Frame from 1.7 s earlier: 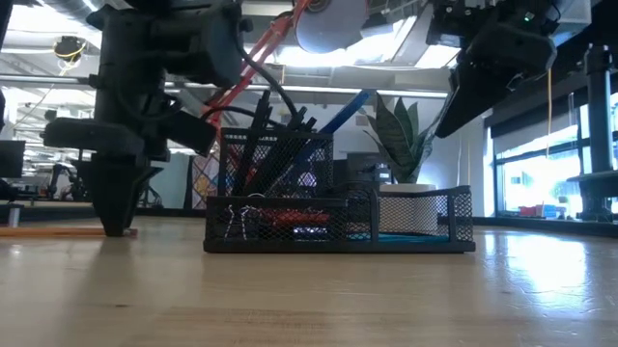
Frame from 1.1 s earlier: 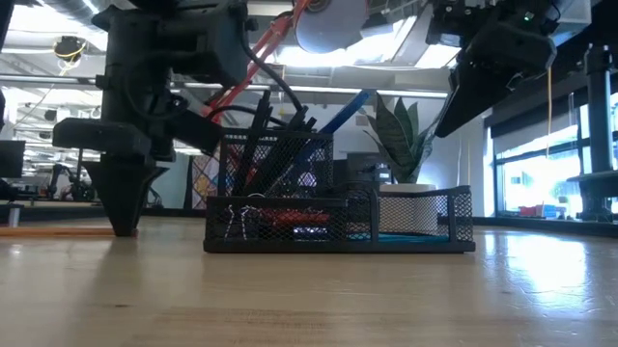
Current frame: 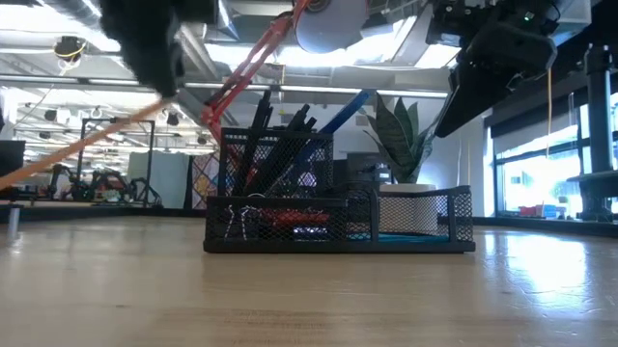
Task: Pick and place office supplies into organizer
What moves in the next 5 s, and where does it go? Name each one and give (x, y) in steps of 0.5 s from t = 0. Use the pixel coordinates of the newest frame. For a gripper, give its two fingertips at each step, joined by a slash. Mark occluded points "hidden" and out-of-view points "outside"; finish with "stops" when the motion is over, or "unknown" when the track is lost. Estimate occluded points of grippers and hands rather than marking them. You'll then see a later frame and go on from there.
orange pencil: (79, 146) (161, 240) (280, 301) (385, 317) (402, 317) (388, 316) (358, 315) (240, 309) (232, 299) (226, 292) (224, 290)
robot's left gripper: (171, 109)/(171, 108) outside outside outside outside outside (489, 125)/(490, 124) outside outside outside outside
robot's right gripper: (438, 129)/(436, 129) (438, 128)/(436, 128) (437, 128)/(435, 128) (437, 128)/(435, 128) (437, 127)/(435, 128) (433, 125)/(431, 125) (432, 124)/(430, 124) (430, 122)/(428, 123) (429, 122)/(428, 122) (429, 121)/(427, 122) outside

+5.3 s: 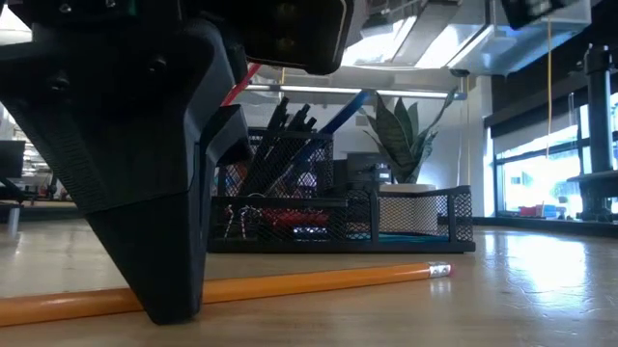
orange pencil: (224, 290) (224, 290) (224, 290) (224, 290) (224, 290) (224, 290) (224, 290) (224, 290) (224, 289) (223, 288) (241, 264)
robot's right gripper: outside outside/(540, 1) (572, 88)/(515, 101) (470, 197)/(434, 192) (439, 247)/(414, 238) (442, 274)/(418, 264) (446, 283)/(421, 270) (442, 295)/(418, 280) (424, 305)/(404, 290) (431, 322)/(412, 306) (430, 321)/(424, 317)

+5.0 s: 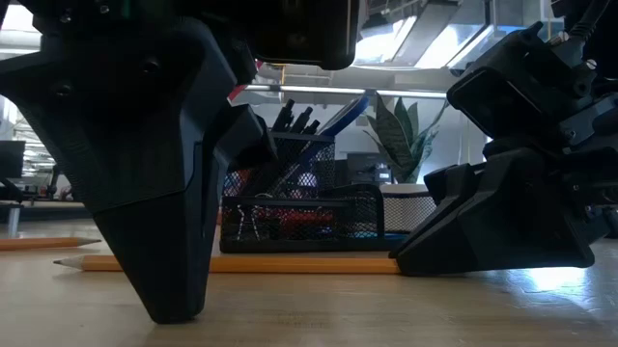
orange pencil: (241, 264) (241, 264) (253, 267) (264, 270) (268, 271) (268, 271) (267, 270) (265, 270) (260, 272) stops
robot's left gripper: outside (209, 145)/(208, 144) (152, 142)/(150, 142) (64, 168)/(62, 168) (156, 154)/(155, 154) (199, 226)/(187, 228) (155, 309)/(140, 320) (111, 345)/(108, 345) outside outside (146, 343)/(145, 344)
robot's right gripper: (430, 321)/(424, 317) (429, 316)/(425, 313) (438, 272)/(434, 271) (430, 256)/(427, 254) (437, 253)/(437, 253) (441, 256)/(441, 256) (442, 258)/(442, 258) (437, 256)/(436, 255) (457, 250)/(422, 232) (513, 273)/(466, 254) (508, 307)/(467, 284)

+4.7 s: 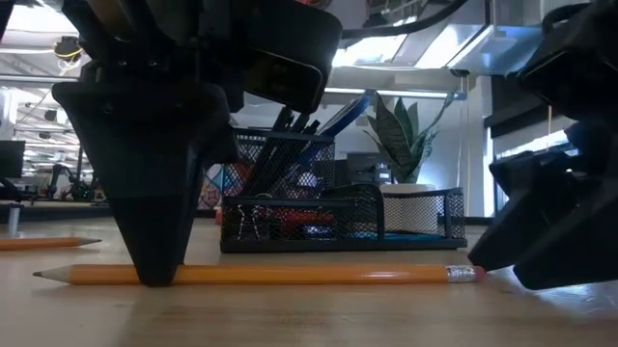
orange pencil: (259, 275) (260, 275) (259, 275) (258, 275) (273, 273) (291, 270) (277, 273) (259, 278) (305, 277) (390, 272) (425, 268)
robot's left gripper: outside (159, 342)/(158, 342) (185, 334)/(185, 335) (190, 332)/(190, 333) (229, 222)/(224, 223) (183, 128)/(170, 122) (176, 134)/(165, 129) (152, 131)/(139, 128) (105, 130)/(93, 130) (117, 132)/(107, 132) (121, 139)/(113, 139)
robot's right gripper: (527, 275)/(477, 260) (497, 321)/(464, 299) (480, 323)/(468, 313) (478, 332)/(471, 327) (486, 316)/(480, 312) (519, 332)/(510, 329) (501, 327)/(496, 325) (482, 294)/(478, 292) (524, 306)/(518, 304) (585, 302)/(578, 300) (603, 293)/(597, 291)

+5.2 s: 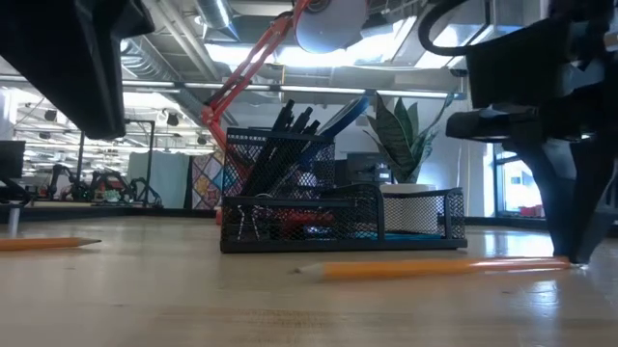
orange pencil: (439, 267) (438, 267) (410, 276) (407, 280) (407, 281) (407, 280) (411, 280) (414, 281) (420, 279) (429, 276) (426, 259)
robot's left gripper: (117, 140)/(108, 140) (107, 141)/(97, 141) (103, 142)/(93, 142) (103, 142)/(92, 142) (102, 142)/(91, 142) (54, 136)/(36, 135) (42, 134)/(23, 133) (41, 134)/(22, 133) (41, 134)/(21, 133) (42, 134)/(22, 132) (18, 131)/outside
robot's right gripper: (586, 266)/(581, 264) (599, 289)/(593, 287) (601, 308)/(575, 299) (607, 324)/(568, 309) (592, 306)/(584, 303) (563, 265)/(558, 264) (582, 271)/(565, 267) outside/(587, 296) outside/(597, 296) (614, 302)/(606, 300) (560, 240)/(555, 239)

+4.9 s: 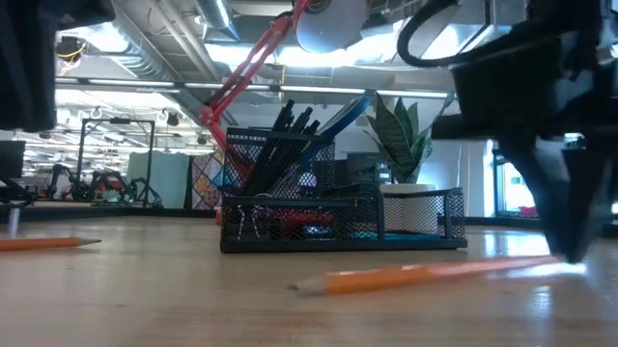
orange pencil: (436, 273) (385, 199) (334, 40) (319, 76) (304, 107) (293, 117) (292, 125) (292, 131) stops
robot's left gripper: (34, 133)/(13, 131) outside outside outside outside outside outside outside outside outside outside
robot's right gripper: (585, 263)/(580, 261) (522, 181)/(518, 180) (438, 50)/(436, 49) (382, 34)/(381, 32) (383, 66)/(382, 64) (362, 68)/(360, 67) (360, 80)/(357, 77) (363, 89)/(353, 79) (364, 86)/(349, 71) (371, 84)/(343, 53) (412, 44)/(388, 25)

